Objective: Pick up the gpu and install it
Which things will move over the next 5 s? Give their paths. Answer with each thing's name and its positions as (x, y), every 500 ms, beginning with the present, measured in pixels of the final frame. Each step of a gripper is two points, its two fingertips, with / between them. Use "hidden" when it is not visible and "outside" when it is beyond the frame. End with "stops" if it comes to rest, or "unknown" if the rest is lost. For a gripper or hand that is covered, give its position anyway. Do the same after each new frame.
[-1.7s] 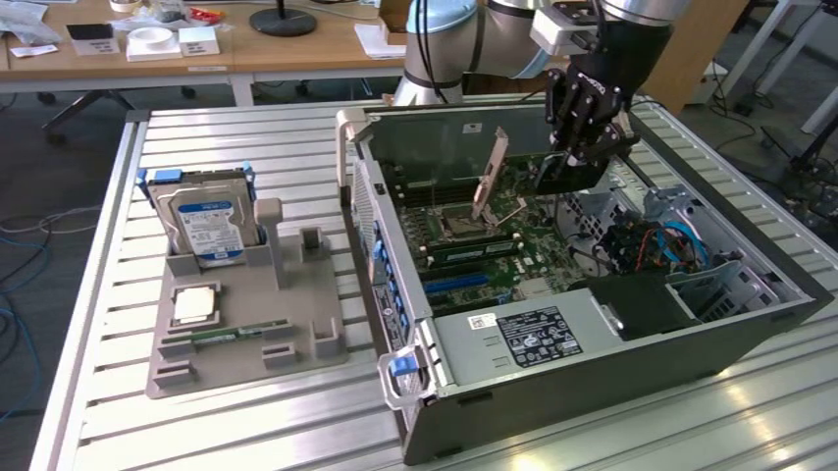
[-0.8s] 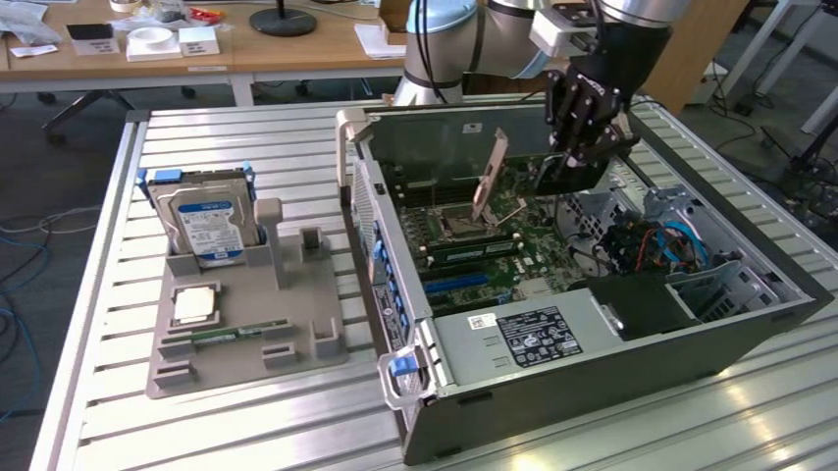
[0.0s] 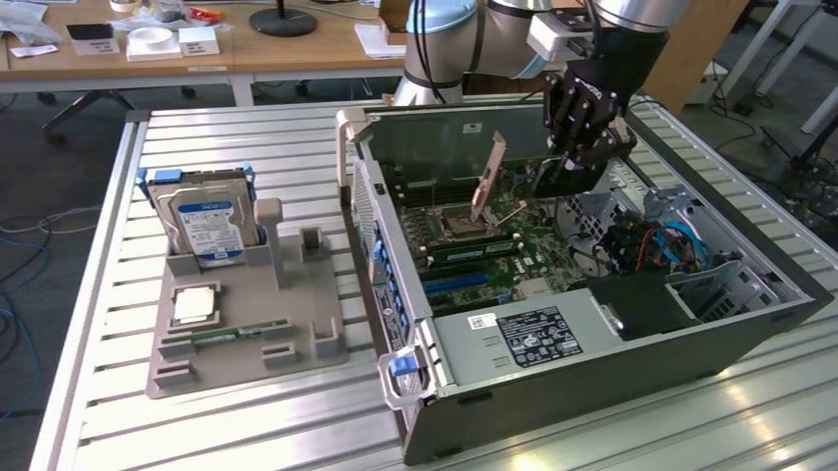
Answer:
graphics card with metal bracket: (537, 181) (535, 183) (532, 186) (531, 188) (528, 191) (524, 194) (521, 198) (519, 200) (517, 203) (516, 206) (514, 210)
gripper: (551, 172)/(558, 181) (550, 172)/(557, 182) (547, 176)/(554, 185) (545, 177)/(552, 187) (543, 179)/(550, 189) (539, 183)/(546, 193) (537, 186)/(544, 196) (535, 188)/(542, 198) (534, 190)/(541, 200) (531, 195)/(537, 204) (528, 200)/(534, 209)

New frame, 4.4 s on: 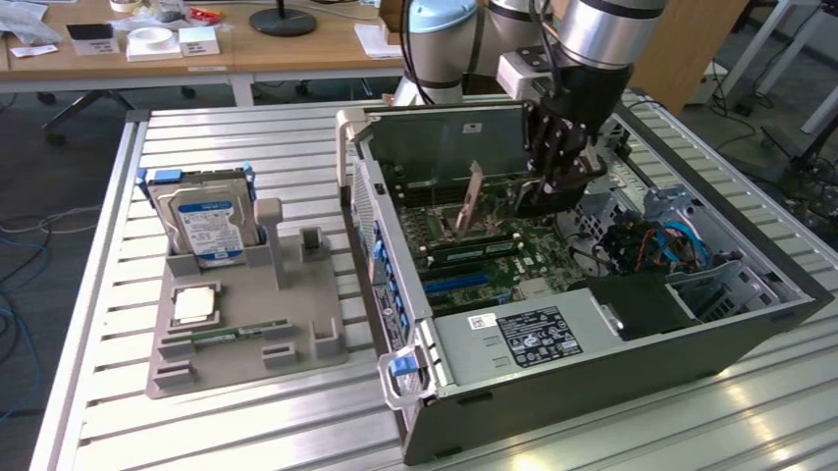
graphics card with metal bracket: (516, 205) (514, 209) (512, 212) (511, 216) (509, 219) (508, 221) stops
gripper: (531, 194)/(538, 203) (528, 199)/(535, 208) (527, 200)/(534, 210) (526, 202)/(533, 212) (524, 206)/(531, 215) (524, 207)/(530, 217) (522, 210)/(528, 219) stops

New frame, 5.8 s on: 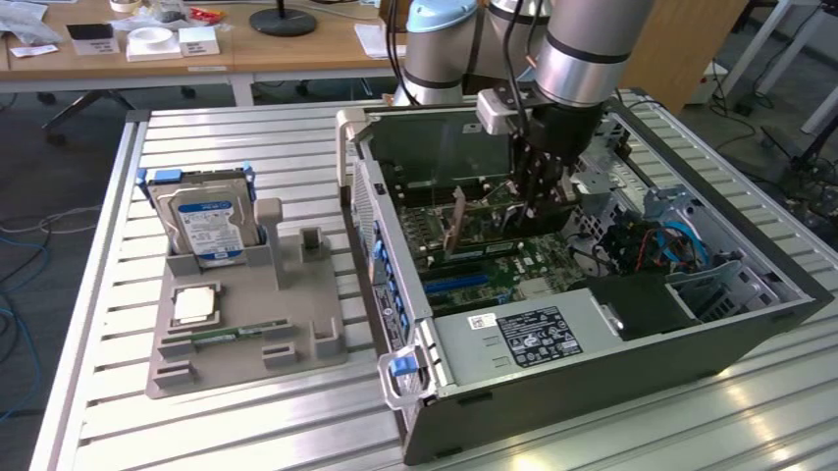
graphics card with metal bracket: (503, 225) (504, 227) (504, 229) (504, 230) (501, 231) (499, 231) (497, 232) (495, 232) (493, 232) stops

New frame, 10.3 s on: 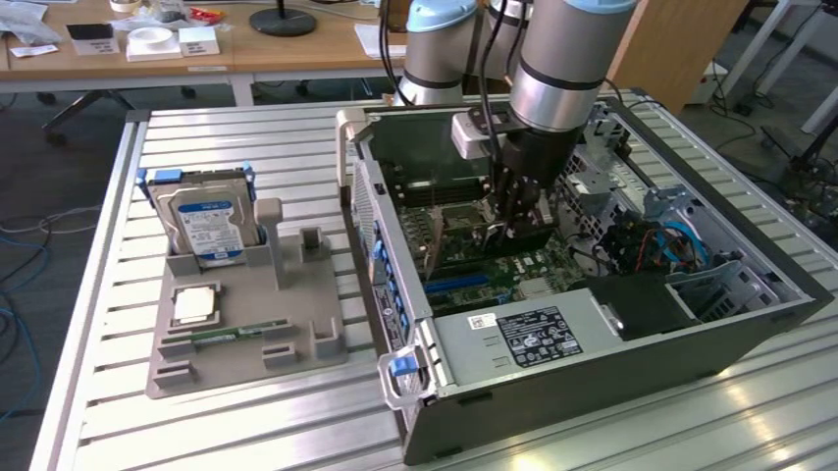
graphics card with metal bracket: (483, 246) (483, 248) (483, 251) (483, 253) (482, 253) (480, 254) (477, 256) (473, 257) stops
gripper: (500, 234)/(505, 244) (499, 236)/(504, 246) (500, 238)/(505, 248) (500, 240)/(505, 250) (497, 241)/(502, 251) (497, 244)/(502, 254) (492, 245)/(497, 256) (487, 246)/(492, 257) stops

